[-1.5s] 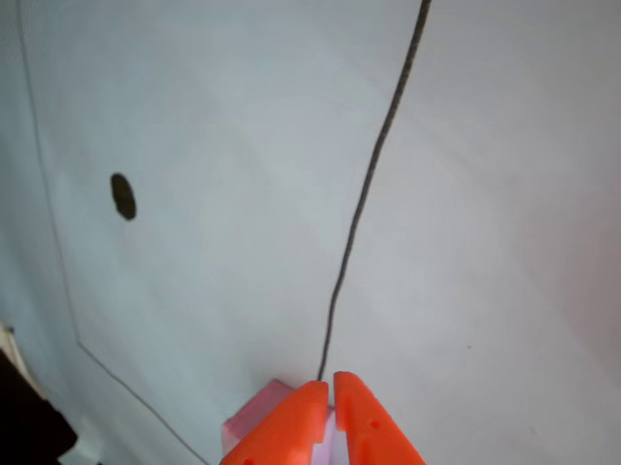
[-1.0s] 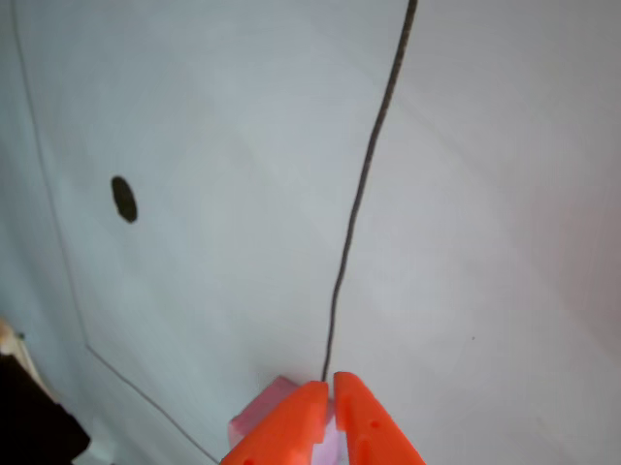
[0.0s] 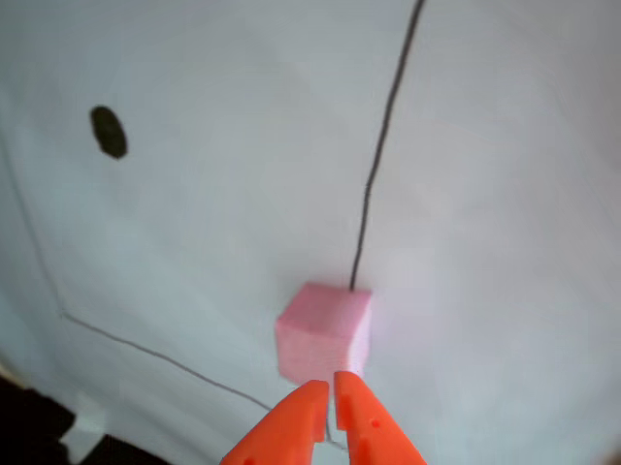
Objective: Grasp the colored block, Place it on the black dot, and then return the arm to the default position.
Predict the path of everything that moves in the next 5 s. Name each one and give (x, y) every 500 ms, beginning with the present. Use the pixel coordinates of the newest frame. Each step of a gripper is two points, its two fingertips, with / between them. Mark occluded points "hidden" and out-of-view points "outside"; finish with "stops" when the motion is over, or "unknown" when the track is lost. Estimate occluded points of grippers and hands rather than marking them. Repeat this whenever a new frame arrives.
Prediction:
pink block: (323, 337) (305, 325) (288, 312) (273, 311) (271, 354) (269, 397) (303, 395) stops
orange gripper: (321, 382)/(343, 372) (228, 384)/(343, 372) (135, 387)/(343, 371) (71, 388)/(343, 371) (118, 380)/(343, 372) (166, 373)/(343, 372) (223, 373)/(347, 371) stops

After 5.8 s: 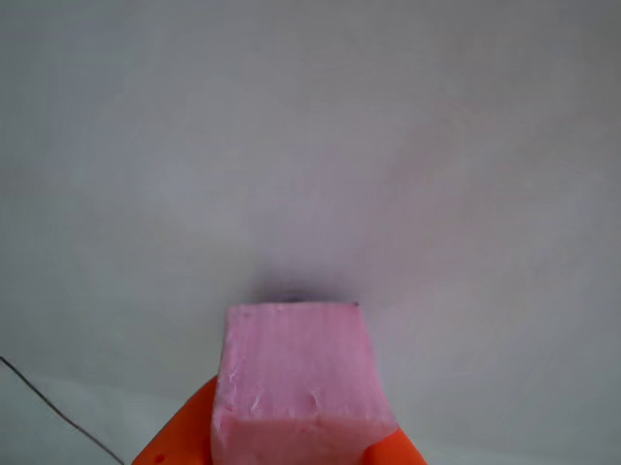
pink block: (303, 397) (302, 398) (302, 398) (285, 393) (210, 349) (172, 257) (165, 180) (195, 165) (276, 157) (293, 178) (219, 181)
orange gripper: (223, 375)/(343, 373) (223, 375)/(343, 373) (222, 375)/(343, 373) (202, 375)/(342, 373) (78, 405)/(341, 372) (0, 436)/(342, 371) (128, 414)/(343, 372) (321, 381)/(343, 372) stops

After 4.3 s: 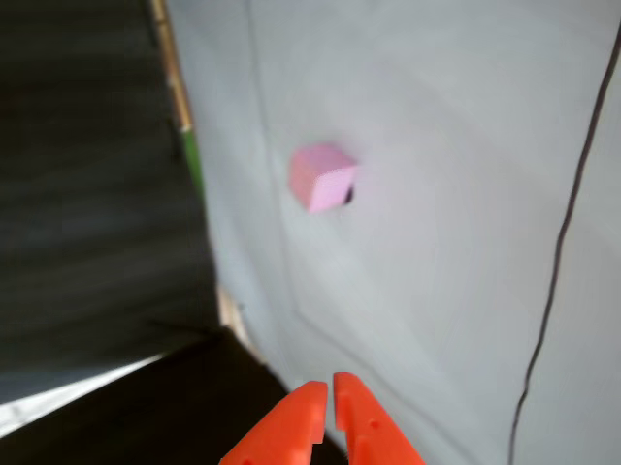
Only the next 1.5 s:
pink block: (322, 176) (249, 180) (175, 183) (116, 186)

